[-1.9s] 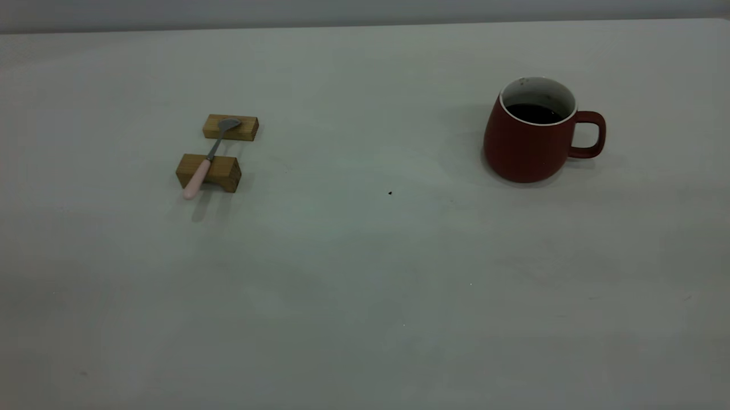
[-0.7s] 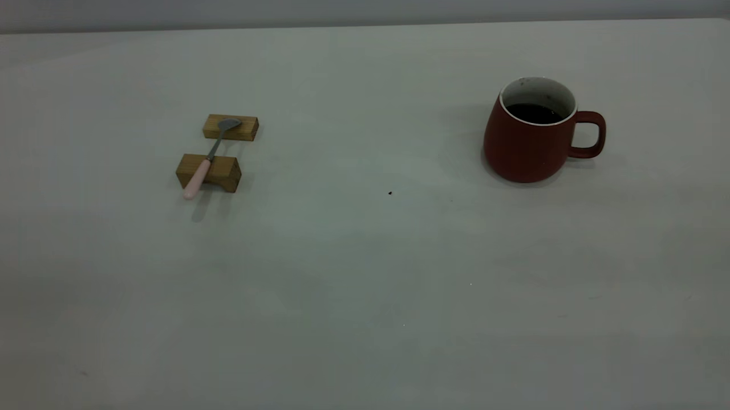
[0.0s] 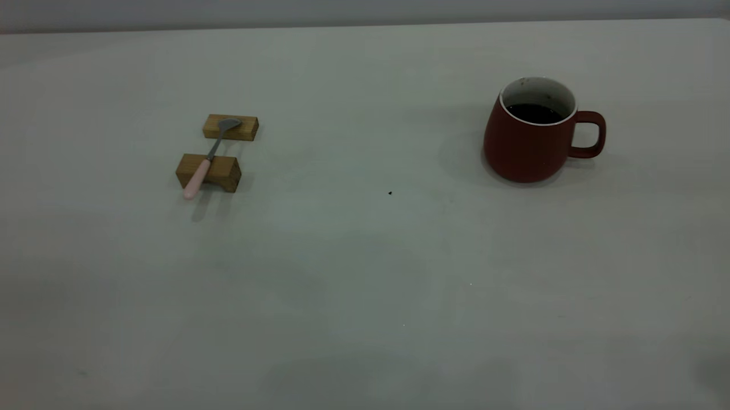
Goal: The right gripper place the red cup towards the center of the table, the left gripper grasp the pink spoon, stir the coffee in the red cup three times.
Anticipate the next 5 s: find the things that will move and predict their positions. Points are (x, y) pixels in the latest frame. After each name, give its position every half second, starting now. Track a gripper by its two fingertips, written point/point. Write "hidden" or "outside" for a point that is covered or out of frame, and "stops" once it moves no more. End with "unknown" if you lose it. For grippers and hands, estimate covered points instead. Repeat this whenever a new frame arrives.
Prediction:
red cup: (538, 131) (538, 131) (538, 131) (538, 131) (538, 131) (533, 130) (495, 134) (435, 145) (403, 152) (396, 154) (396, 154)
robot's right gripper: outside outside (668, 124)/(697, 90) (625, 141)/(643, 108) (600, 133)/(614, 100) (578, 134)/(588, 101) (538, 134)/(547, 101) (460, 145)/(470, 111) (421, 151)/(434, 116) (501, 41)/(528, 14) outside

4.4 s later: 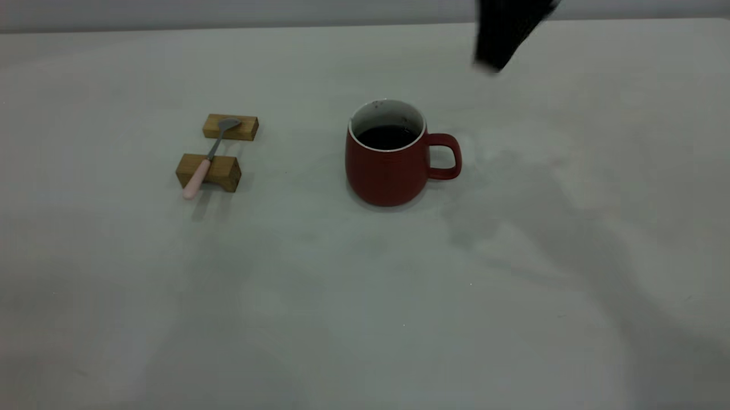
robot's left gripper: outside outside outside outside outside outside outside outside outside (16, 93)/(91, 92) (124, 180)/(183, 183)
robot's right gripper: (482, 66)/(503, 37) outside outside outside outside outside stops

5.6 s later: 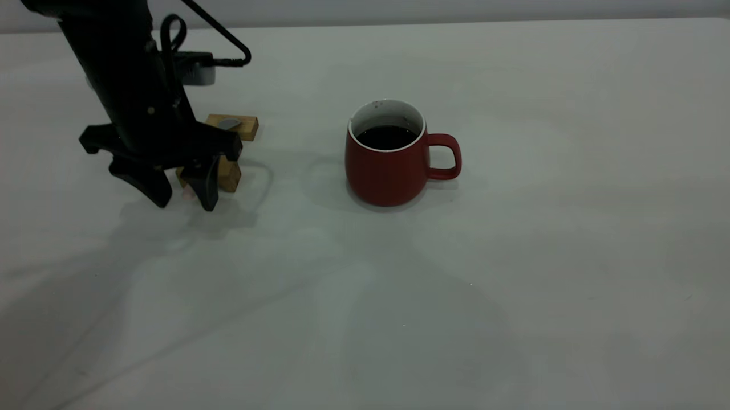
pink-handled spoon: (211, 158) (208, 99) (231, 44) (325, 15) (391, 50) (388, 105) (409, 117) (395, 113) (405, 128) (393, 112) (392, 134)
robot's left gripper: (167, 202)/(213, 206) (188, 201)/(203, 202) (226, 69)/(241, 60) outside outside (421, 57)/(421, 48) (437, 58)/(435, 51) (426, 67)/(426, 57) (435, 76)/(435, 69) (422, 66)/(422, 56) (423, 89)/(424, 81)

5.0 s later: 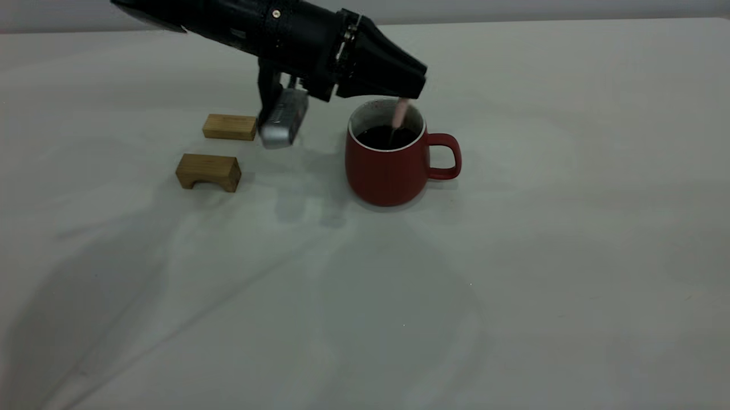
pink-handled spoon: (392, 134) (399, 114) (394, 129) (407, 133) stops
robot's left gripper: (423, 89)/(424, 81) (436, 71)/(436, 61) (436, 100)/(438, 89) (434, 92)/(438, 68) (346, 5)/outside outside outside outside outside outside outside

